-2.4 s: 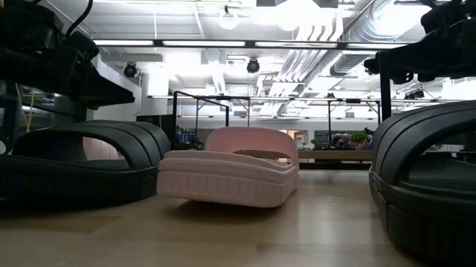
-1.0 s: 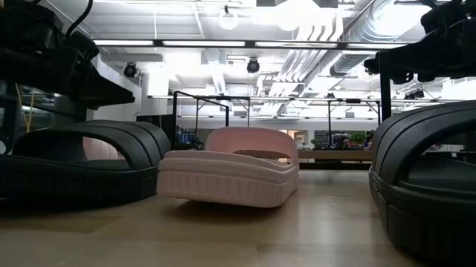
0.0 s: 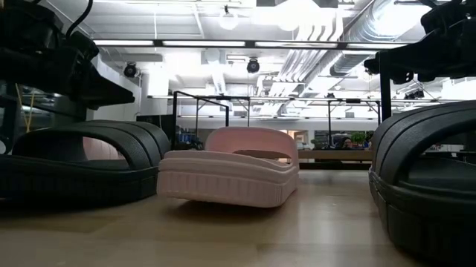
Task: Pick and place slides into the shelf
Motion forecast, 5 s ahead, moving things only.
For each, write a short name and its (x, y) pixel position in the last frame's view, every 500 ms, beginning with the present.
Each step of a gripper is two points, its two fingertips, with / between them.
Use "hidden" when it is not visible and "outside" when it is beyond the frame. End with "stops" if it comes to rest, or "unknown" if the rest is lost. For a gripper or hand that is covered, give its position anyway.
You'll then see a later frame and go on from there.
robot's left gripper: (134, 100)/(131, 97) (134, 100)/(131, 97) (134, 100)/(131, 97) (134, 100)/(131, 97) (134, 100)/(131, 97) (134, 100)/(131, 97) (134, 100)/(131, 97) (134, 100)/(131, 97) (134, 100)/(131, 98) (134, 99)/(132, 96) (135, 94)/(134, 88)

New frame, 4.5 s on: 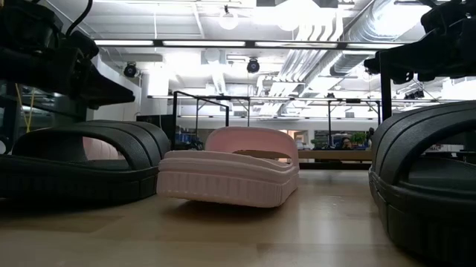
robot's left gripper: (134, 99)/(132, 96) (135, 94)/(134, 88) (136, 91)/(137, 85) (138, 83)/(137, 75) (133, 36)/(129, 26) (128, 10)/outside outside outside outside (85, 21)/(61, 24) (72, 46)/(47, 52)
robot's right gripper: (374, 58)/(364, 65) (374, 55)/(364, 64) (374, 50)/(364, 60) (379, 12)/(369, 27) outside/(375, 2) outside outside outside outside outside outside

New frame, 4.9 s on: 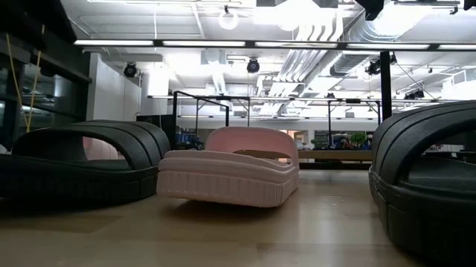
pink slide sandal: (58, 157) (58, 157) (58, 157) (58, 157) (58, 157) (58, 157) (58, 157) (58, 157) (58, 157) (53, 141) (60, 99)
robot's left gripper: (74, 44)/(50, 50) (63, 66)/(37, 75) (70, 79)/(46, 90) (79, 117)/(58, 130) (83, 123)/(64, 137) (95, 126)/(79, 141) (100, 130)/(85, 144) (99, 131)/(87, 142) (91, 137)/(89, 139) (94, 130)/(93, 131) (122, 95)/(122, 96)

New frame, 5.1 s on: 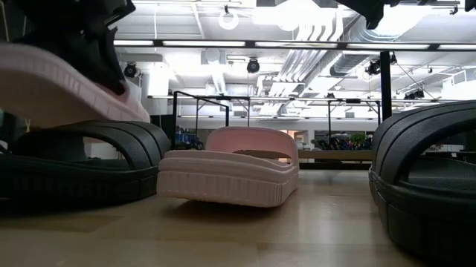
pink slide sandal: (62, 90) (71, 90) (79, 91) (117, 59) (143, 38) (150, 33) (155, 29) (161, 25) (163, 26) (172, 29) (188, 49)
robot's left gripper: (126, 91)/(125, 91) (128, 86)/(127, 87) (137, 81)/(137, 82) (178, 46)/(178, 46) (187, 29)/(186, 29) (198, 17)/(198, 17) (199, 14)/(199, 15) (206, 7)/(205, 7) (207, 5)/(207, 5) (212, 10)/(212, 10) (223, 46)/(223, 46)
robot's right gripper: outside outside outside/(331, 7) outside/(331, 12) outside/(332, 15) (317, 12)/(317, 34) (296, 29)/(296, 51) (285, 30)/(285, 53) (275, 29)/(275, 52) (263, 28)/(264, 50) (264, 27)/(265, 48)

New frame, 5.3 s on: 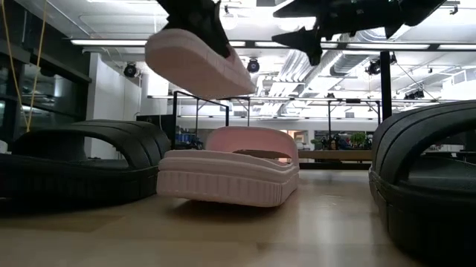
pink slide sandal: (199, 64) (210, 75) (215, 86) (213, 100) (213, 117) (212, 129) (210, 133) (211, 139) stops
robot's left gripper: (229, 55)/(229, 55) (234, 69)/(234, 69) (232, 79)/(232, 79) (231, 85)/(231, 85) (234, 107)/(234, 107) (234, 113)/(234, 113) (229, 121)/(229, 121) (227, 128)/(226, 129) (226, 129)/(223, 133) (226, 125)/(220, 132) (232, 115)/(227, 123)
robot's right gripper: (272, 16)/(272, 37) (287, 7)/(285, 29) (287, 7)/(285, 29) (287, 12)/(285, 33) (289, 13)/(287, 33) stops

